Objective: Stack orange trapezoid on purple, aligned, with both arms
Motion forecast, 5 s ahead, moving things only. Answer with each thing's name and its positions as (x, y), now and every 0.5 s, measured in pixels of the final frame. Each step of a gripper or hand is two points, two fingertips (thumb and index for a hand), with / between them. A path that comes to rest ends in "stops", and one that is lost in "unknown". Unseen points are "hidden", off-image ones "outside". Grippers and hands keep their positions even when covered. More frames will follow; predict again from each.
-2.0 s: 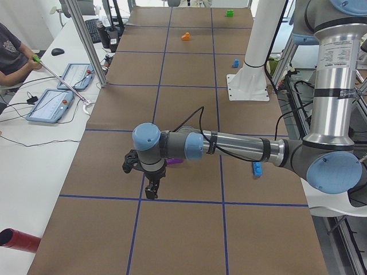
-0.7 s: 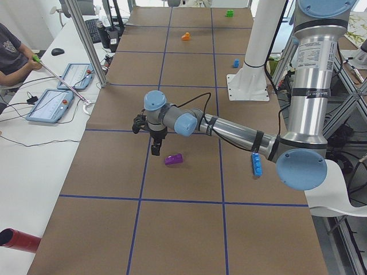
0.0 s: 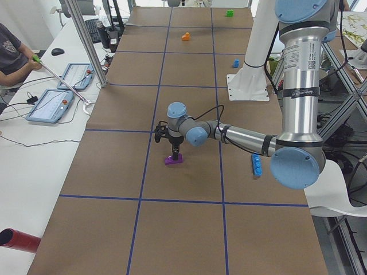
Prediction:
purple trapezoid block: (174, 160) (174, 160) (173, 149) (171, 128) (170, 110) (171, 98) (172, 85) (172, 80) (170, 84) stops
robot's left gripper: (175, 160)/(176, 146) (176, 165)/(177, 152) (176, 163)/(176, 155) (172, 144)/(173, 139) (173, 108)/(176, 104) (179, 80)/(183, 77) (175, 75)/(179, 73) (171, 82)/(175, 80) (169, 86)/(173, 85) (166, 84)/(172, 81) (158, 79)/(166, 73)
robot's right gripper: (183, 6)/(182, 2) (182, 6)/(182, 2) (182, 6)/(182, 2) (183, 7)/(182, 3) (183, 9)/(183, 5) (181, 11)/(182, 7) (178, 17)/(179, 13) (176, 21)/(178, 17) (176, 23)/(178, 19) (176, 23)/(178, 19) (178, 28)/(179, 24)

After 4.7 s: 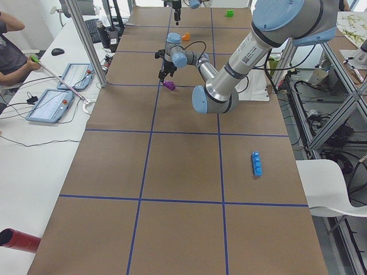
orange trapezoid block: (186, 37) (186, 37) (186, 37) (186, 37) (186, 37) (185, 37) (182, 37) (178, 37) (173, 40) (168, 52) (168, 66)
human hand on the left: outside (28, 56)/(25, 61) (32, 56)/(32, 61) (34, 56)/(37, 61) stops
robot's left gripper: (162, 82)/(171, 77) (154, 78)/(162, 71) (152, 77)/(161, 70) (153, 77)/(161, 70) (153, 77)/(161, 70) (153, 77)/(161, 70) (153, 78)/(161, 71) (148, 77)/(157, 70) (138, 93)/(148, 86) (139, 119)/(150, 111) (144, 137)/(154, 126)
robot's right gripper: (177, 25)/(178, 21) (179, 33)/(180, 28) (183, 38)/(184, 33) (186, 38)/(187, 33) (186, 39)/(187, 35) (186, 39)/(187, 36) (186, 39)/(187, 36) (184, 37)/(184, 35) (172, 42)/(174, 41) (167, 55)/(169, 52) (167, 72)/(170, 69)

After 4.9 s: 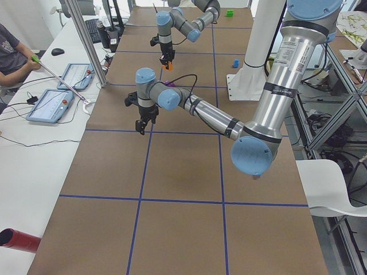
orange trapezoid block: (167, 65) (168, 70) (169, 74) (169, 79) stops
robot's left gripper: (143, 134)/(153, 124) (145, 139)/(155, 129) (145, 139)/(155, 129) (145, 139)/(155, 128) (145, 139)/(155, 128) (145, 139)/(155, 128) (145, 138)/(155, 127) (145, 138)/(154, 127) (145, 138)/(155, 127) (144, 138)/(155, 127) (142, 144)/(152, 132)
robot's right gripper: (167, 69)/(170, 66) (168, 78)/(171, 75) (168, 81)/(171, 79) (168, 81)/(171, 79) (168, 82)/(172, 80) (168, 82)/(172, 80) (168, 83)/(172, 81) (168, 83)/(172, 81) (166, 83)/(173, 79) (163, 65)/(173, 60) (165, 33)/(171, 28)

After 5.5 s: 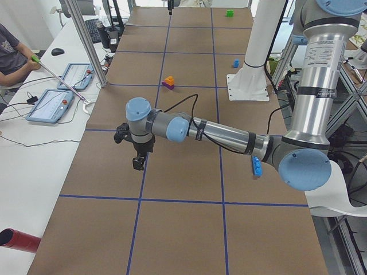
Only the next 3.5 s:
robot's left gripper: (142, 167)/(151, 151) (149, 185)/(153, 164) (151, 197)/(156, 177) (154, 191)/(162, 173) (159, 199)/(168, 181) stops
robot's right gripper: (170, 15)/(171, 10) (179, 12)/(180, 7) (181, 11)/(182, 7) (184, 10)/(185, 6) (185, 9)/(186, 4) (184, 5)/(185, 1) stops

